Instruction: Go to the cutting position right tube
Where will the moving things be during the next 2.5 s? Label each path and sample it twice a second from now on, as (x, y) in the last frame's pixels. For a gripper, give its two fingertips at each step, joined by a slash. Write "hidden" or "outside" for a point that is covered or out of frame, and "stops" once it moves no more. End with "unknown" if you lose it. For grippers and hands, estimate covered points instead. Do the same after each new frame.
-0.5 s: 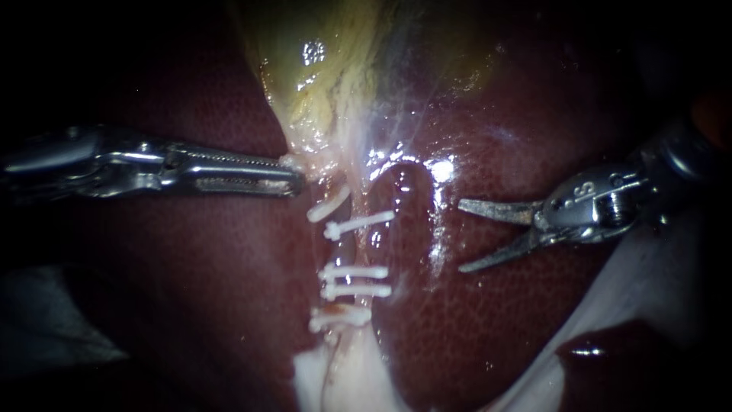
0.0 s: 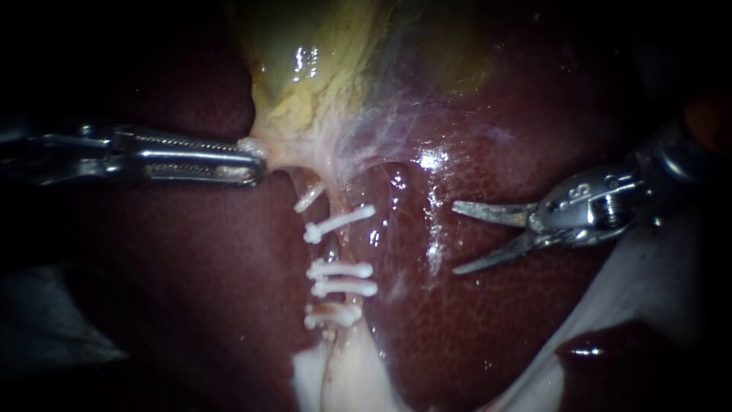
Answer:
tissue tube with white clips: (345, 251) (345, 251) (345, 251) (341, 254) (331, 253) (326, 255)
right gripper: (453, 206)/(453, 271) (380, 223)/(376, 278) (354, 234)/(346, 281) (335, 244)/(321, 287) (269, 233)/(279, 277) (252, 235)/(260, 280)

